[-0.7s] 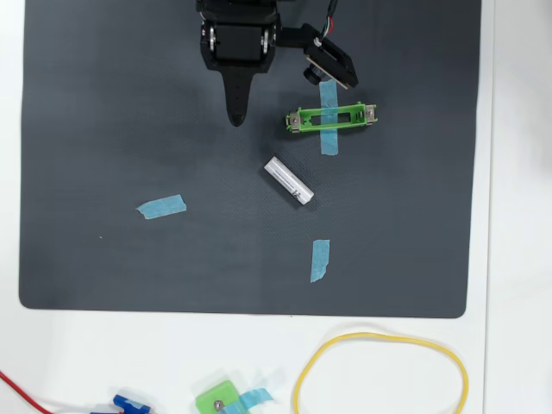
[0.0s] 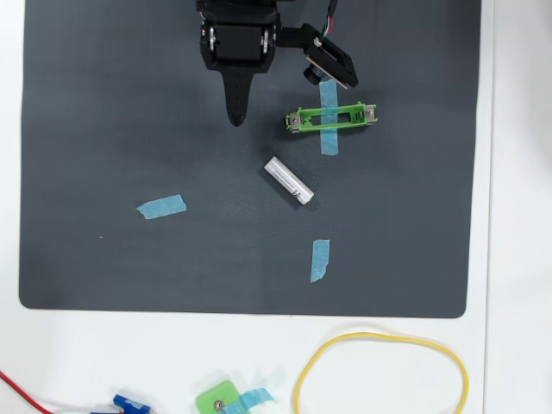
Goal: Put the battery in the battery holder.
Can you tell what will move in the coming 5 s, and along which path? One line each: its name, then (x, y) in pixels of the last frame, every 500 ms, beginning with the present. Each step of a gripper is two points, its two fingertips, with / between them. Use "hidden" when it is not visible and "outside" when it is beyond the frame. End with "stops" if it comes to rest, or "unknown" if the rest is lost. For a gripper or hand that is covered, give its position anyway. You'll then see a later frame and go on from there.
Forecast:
white cylindrical battery: (289, 180) (289, 180) (289, 180) (289, 180) (289, 180) hidden hidden hidden hidden (336, 132) (343, 119)
gripper: (235, 133)/(235, 133) (235, 133)/(235, 133) (229, 152)/(229, 152) (301, 180)/(324, 147) (305, 173)/(327, 142) (304, 171)/(329, 143) (295, 169)/(321, 141) (294, 168)/(319, 141) (294, 168)/(299, 163) (361, 124)/(361, 117) (348, 111)/(347, 104)

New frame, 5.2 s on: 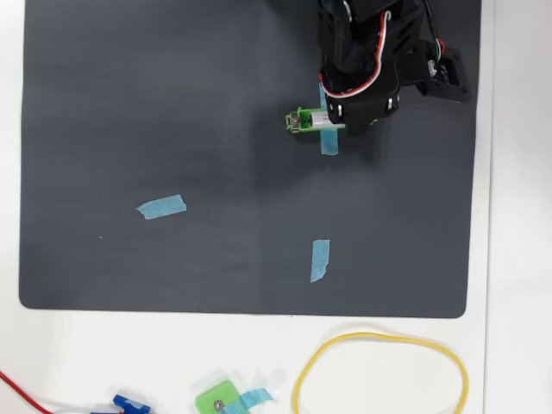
gripper: (343, 114)/(343, 106) (340, 115)/(340, 108) (339, 114)/(338, 107) (339, 114)/(338, 107) (342, 118)/(341, 111) (340, 115)/(339, 108) (340, 109)/(339, 102) (340, 110)/(336, 74) (340, 109)/(340, 108) (334, 85)/(334, 85) (245, 160)/(245, 160)

